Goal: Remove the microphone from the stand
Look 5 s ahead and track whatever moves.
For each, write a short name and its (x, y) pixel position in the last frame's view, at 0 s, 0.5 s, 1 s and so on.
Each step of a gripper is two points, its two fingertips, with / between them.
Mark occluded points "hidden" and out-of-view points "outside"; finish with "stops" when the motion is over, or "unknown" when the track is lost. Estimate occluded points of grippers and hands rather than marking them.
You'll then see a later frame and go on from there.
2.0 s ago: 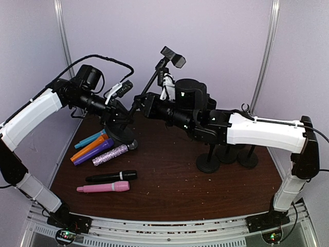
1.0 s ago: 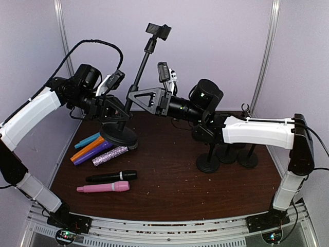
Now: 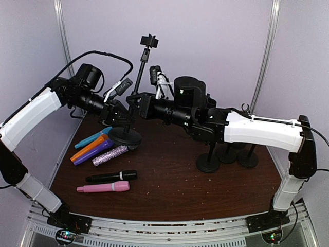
robot's left gripper: (133, 120)/(133, 121) (134, 116)/(134, 118) (133, 117)/(133, 119) (132, 117)/(132, 118) (131, 117)/(131, 119) (127, 115)/(124, 116) (132, 115)/(131, 116) (132, 114)/(132, 115) (132, 112)/(132, 114) stops
robot's right gripper: (129, 98)/(134, 99) (130, 96)/(136, 96) (134, 93)/(148, 95) (126, 92)/(137, 95) (129, 98)/(134, 99) (126, 93)/(127, 94) (133, 83)/(140, 87) (134, 90)/(143, 93) (133, 96)/(137, 98) (135, 93)/(139, 95) (132, 90)/(136, 92)

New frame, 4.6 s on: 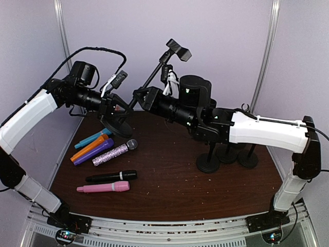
black microphone stand: (140, 93) (136, 88) (126, 80) (129, 82) (132, 84) (134, 85) (134, 86) (133, 87) (131, 85) (129, 84) (129, 82)
robot's left gripper: (133, 112)/(133, 113) (131, 110)/(130, 111) (120, 110)/(116, 110) (130, 109)/(127, 110) (130, 107)/(130, 108) (130, 108)/(130, 109) (130, 109)/(130, 111) (130, 110)/(130, 112) (130, 111)/(130, 112) (126, 112)/(123, 112) (122, 116)/(118, 115)
robot's right gripper: (135, 93)/(139, 95) (131, 89)/(134, 90) (119, 82)/(118, 82) (126, 80)/(131, 85) (130, 89)/(141, 92) (128, 87)/(135, 89) (129, 89)/(135, 91) (130, 89)/(135, 91) (128, 88)/(132, 90) (125, 84)/(126, 85) (125, 87)/(123, 87)

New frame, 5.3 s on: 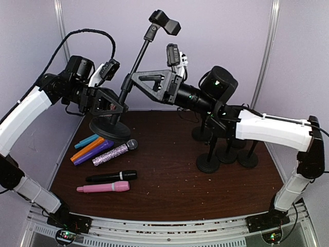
black microphone stand: (129, 81) (136, 84) (135, 86) (133, 84) (128, 81) (129, 80) (133, 79) (134, 78) (132, 78) (129, 77) (136, 89)
robot's left gripper: (126, 109)/(123, 110) (131, 108)/(130, 110) (131, 109)/(130, 111) (130, 110)/(129, 111) (124, 111)/(120, 111) (126, 110)/(122, 110) (131, 103)/(130, 105) (131, 103)/(130, 105) (130, 105)/(129, 107) (129, 106)/(127, 108) (131, 106)/(128, 110)
robot's right gripper: (134, 76)/(134, 80) (135, 83)/(147, 87) (131, 85)/(135, 87) (128, 85)/(132, 86) (124, 81)/(123, 81) (130, 78)/(126, 80) (129, 87)/(140, 89) (125, 80)/(134, 81) (124, 80)/(128, 80) (115, 77)/(120, 77) (120, 80)/(124, 80)

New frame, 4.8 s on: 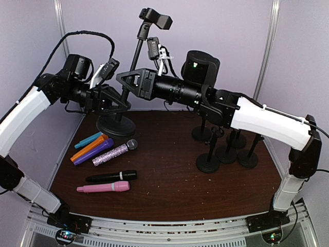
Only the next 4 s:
black microphone stand: (129, 77) (151, 112) (170, 132) (175, 140) (177, 148) stops
robot's left gripper: (129, 107)/(127, 108) (130, 104)/(128, 114) (118, 105)/(119, 114) (116, 106)/(117, 115) (115, 105)/(117, 115) (112, 106)/(115, 116) (91, 130)/(101, 140) (84, 134)/(99, 143) (80, 129)/(96, 136)
robot's right gripper: (117, 78)/(121, 78) (143, 111)/(148, 110) (165, 130)/(170, 128) (164, 140)/(184, 135) (164, 157)/(186, 149) (171, 172)/(188, 163) (225, 143)/(245, 144) (261, 137)/(280, 145) (266, 139)/(284, 147)

